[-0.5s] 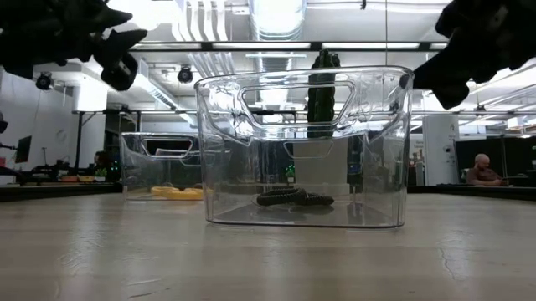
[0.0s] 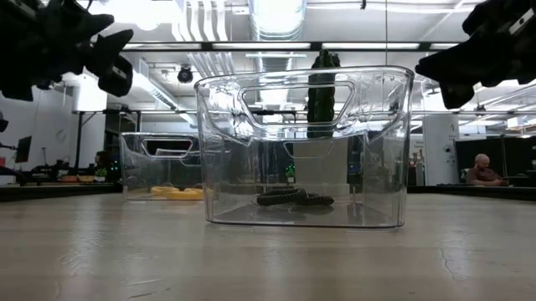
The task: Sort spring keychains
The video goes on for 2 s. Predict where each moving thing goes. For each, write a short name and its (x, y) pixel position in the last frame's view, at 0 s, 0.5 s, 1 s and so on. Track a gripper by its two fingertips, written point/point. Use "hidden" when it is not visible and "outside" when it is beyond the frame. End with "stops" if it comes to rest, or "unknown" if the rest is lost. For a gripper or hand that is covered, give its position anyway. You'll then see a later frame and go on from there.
robot's left gripper: (136, 45)/(123, 32) (154, 62)/(147, 52) (157, 60)/(154, 52) (155, 49)/(151, 40) (154, 46)/(150, 37)
robot's right gripper: (417, 67)/(414, 71) (420, 66)/(418, 70) (424, 53)/(422, 57) (427, 51)/(424, 54) (425, 58)/(423, 61)

